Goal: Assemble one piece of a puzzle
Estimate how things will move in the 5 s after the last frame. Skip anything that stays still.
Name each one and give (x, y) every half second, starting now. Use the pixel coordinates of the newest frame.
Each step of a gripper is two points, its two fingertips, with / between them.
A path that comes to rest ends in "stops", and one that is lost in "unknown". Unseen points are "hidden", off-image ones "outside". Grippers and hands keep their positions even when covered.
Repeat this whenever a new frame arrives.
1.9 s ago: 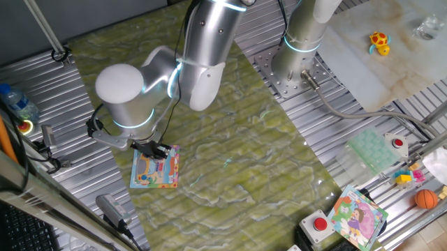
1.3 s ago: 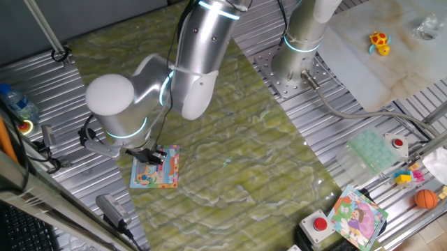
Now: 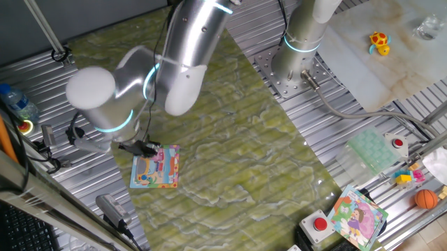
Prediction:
gripper: (149, 156)/(148, 156) (153, 147)/(141, 146) (160, 147)/(138, 144) (162, 150)/(139, 146) (161, 152)/(139, 147) (161, 153)/(139, 148) (160, 155)/(138, 149) stops

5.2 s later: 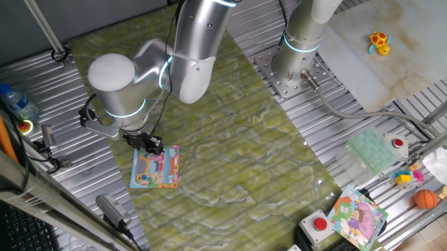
small colorful puzzle piece: (156, 155) (156, 155) (157, 155) (157, 155) (157, 156) (155, 159) (153, 160) (151, 161) (148, 165) stops
gripper: (157, 155)/(141, 149) (157, 155)/(142, 149) (158, 156)/(143, 151) (157, 156)/(144, 151) (156, 156)/(145, 150) (155, 157)/(146, 148) (153, 158)/(147, 147) (151, 160)/(148, 148) stops

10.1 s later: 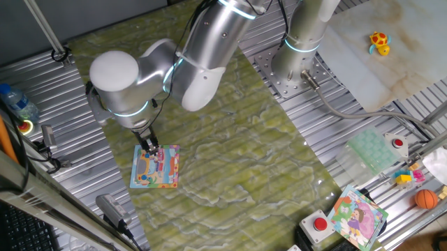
gripper: (155, 155)/(147, 138) (152, 147)/(150, 144) (154, 142)/(154, 142) (155, 144)/(155, 144) (157, 145)/(157, 145) (158, 144)/(158, 144) (152, 147)/(152, 147) (146, 150)/(146, 150) (145, 153)/(145, 153) stops

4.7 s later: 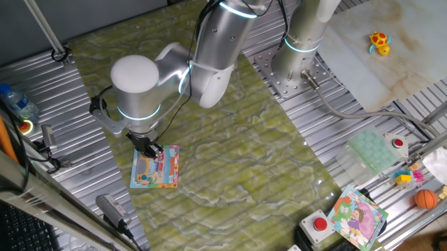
gripper: (146, 155)/(146, 155) (147, 156)/(147, 156) (147, 156)/(147, 156) (147, 155)/(147, 155) (147, 154)/(147, 154) (147, 154)/(147, 154) (148, 154)/(148, 154) (147, 151)/(147, 151) (153, 142)/(153, 142) (158, 143)/(158, 143) (158, 143)/(158, 143)

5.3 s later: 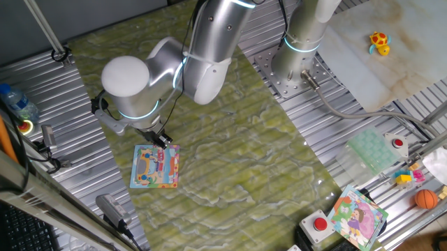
gripper: (159, 144)/(159, 144) (159, 144)/(159, 144) (160, 144)/(160, 144) (161, 146)/(161, 146) (161, 147)/(161, 147) (162, 147)/(162, 147) (162, 148)/(162, 148) (162, 148)/(162, 148) (161, 149)/(161, 149) (154, 149)/(154, 149) (151, 151)/(151, 151)

